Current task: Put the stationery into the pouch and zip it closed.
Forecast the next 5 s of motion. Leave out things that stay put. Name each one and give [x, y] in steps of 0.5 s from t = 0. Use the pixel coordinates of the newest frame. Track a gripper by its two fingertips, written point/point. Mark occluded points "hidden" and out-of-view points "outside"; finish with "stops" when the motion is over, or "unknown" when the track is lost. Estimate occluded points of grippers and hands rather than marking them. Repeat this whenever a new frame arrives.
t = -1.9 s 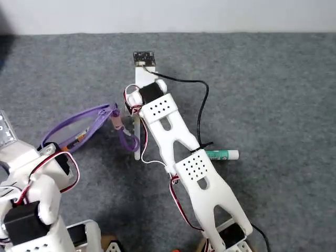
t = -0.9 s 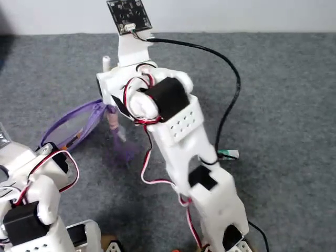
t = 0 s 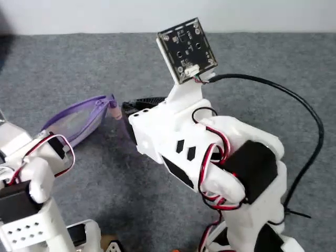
white pen: hidden [159, 139] hidden hidden hidden [160, 133] [109, 103] [58, 73] [62, 95] [73, 117] hidden
right gripper: [122, 106]/[128, 102] [151, 120]/[167, 113] [147, 132]/[162, 123] [144, 144]/[158, 134] [154, 139]/[164, 132] [152, 129]/[159, 124] [98, 99]/[109, 93] [45, 69]/[59, 61] [52, 91]/[65, 84] [69, 119]/[83, 108] [119, 130]/[139, 117]

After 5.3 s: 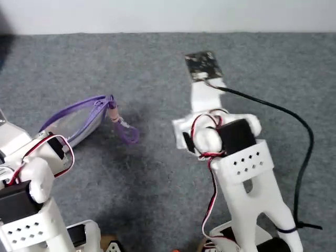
green and white glue stick: hidden [218, 155] [218, 155] [218, 155] [220, 154] [222, 152] [203, 148] [176, 124] [119, 91] [76, 101] hidden
right gripper: [186, 133]/[208, 125] [203, 146]/[225, 145] [208, 151]/[227, 156] [213, 148]/[230, 157] [217, 147]/[233, 154] [217, 146]/[231, 150] [198, 138]/[211, 141] [166, 117]/[184, 116] [106, 85]/[128, 80] [62, 98]/[83, 89] [62, 108]/[85, 95]

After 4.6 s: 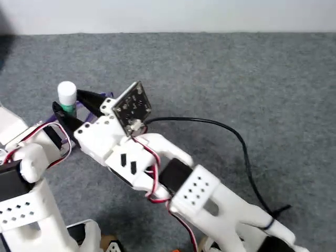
purple mesh zipper pouch: [75, 123] [75, 123] [76, 124] [75, 124] [75, 123] [75, 123] [76, 123] [77, 121] [81, 117] [76, 125] [77, 132]
white pen: hidden hidden hidden hidden hidden hidden hidden hidden [90, 129] [87, 138] hidden
green and white glue stick: [69, 105] hidden [71, 138] [71, 137] [70, 137] [70, 137] [70, 137] [70, 137] [78, 135] [77, 140] [77, 145]
left gripper: [44, 130]/[50, 128] [44, 130]/[50, 128] [44, 130]/[51, 128] [44, 130]/[50, 128] [44, 130]/[50, 128] [44, 130]/[50, 128] [44, 131]/[51, 129] [46, 133]/[53, 131] [32, 152]/[71, 132] [41, 164]/[85, 141] [48, 165]/[85, 145]
right gripper: [54, 103]/[75, 92] [64, 110]/[88, 96] [88, 107]/[112, 95] [114, 101]/[139, 91] [117, 104]/[140, 94] [108, 109]/[127, 101] [107, 107]/[123, 100] [109, 100]/[124, 94] [108, 89]/[122, 82] [94, 100]/[107, 94] [101, 111]/[113, 104]

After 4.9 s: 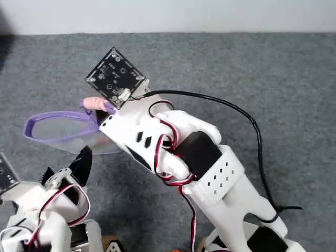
purple mesh zipper pouch: [77, 132] [77, 132] [78, 132] [77, 132] [77, 132] [76, 132] [80, 131] [99, 125] [136, 131] [154, 135] [155, 131]
left gripper: [49, 167]/[88, 145] [47, 158]/[76, 142] [46, 151]/[67, 140] [46, 151]/[67, 140] [46, 151]/[67, 140] [46, 151]/[67, 140] [45, 149]/[66, 138] [58, 130]/[79, 121] [87, 116]/[109, 111] [106, 121]/[128, 120] [115, 131]/[138, 135]
right gripper: [98, 109]/[109, 102] [115, 118]/[129, 109] [128, 126]/[143, 115] [120, 132]/[135, 122] [117, 137]/[129, 128] [112, 137]/[122, 131] [119, 141]/[127, 135] [127, 160]/[135, 153] [133, 168]/[141, 161] [139, 162]/[148, 156] [144, 155]/[152, 148]

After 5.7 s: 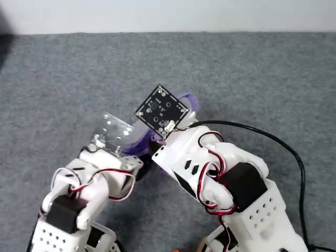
purple mesh zipper pouch: [156, 126] [158, 119] [160, 113] [162, 111] [163, 109] [172, 114] [202, 135] [198, 148] [201, 160] [206, 164] [210, 168]
white pen: hidden hidden hidden hidden hidden hidden [183, 142] [182, 150] [186, 157] [189, 159] [193, 161]
green and white glue stick: hidden hidden hidden hidden hidden hidden [181, 132] [182, 141] [188, 148] [192, 151] [197, 154]
left gripper: [128, 146]/[151, 155] [142, 134]/[152, 138] [147, 128]/[156, 131] [147, 128]/[156, 130] [147, 128]/[157, 131] [143, 127]/[158, 131] [110, 125]/[150, 130] [58, 131]/[100, 119] [62, 150]/[99, 137] [67, 154]/[92, 145] [72, 157]/[85, 154]
right gripper: [151, 144]/[159, 138] [155, 137]/[164, 131] [170, 113]/[180, 108] [189, 83]/[200, 78] [199, 65]/[208, 61] [208, 70]/[218, 67] [243, 96]/[259, 94] [245, 121]/[266, 119] [252, 143]/[272, 142] [246, 155]/[262, 154] [241, 167]/[253, 166]

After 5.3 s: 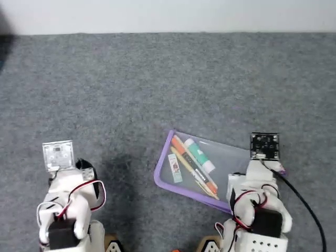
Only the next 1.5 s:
left gripper: [75, 160]/[80, 159] [83, 171]/[89, 170] stops
right gripper: [237, 174]/[247, 174] [219, 183]/[228, 182] stops

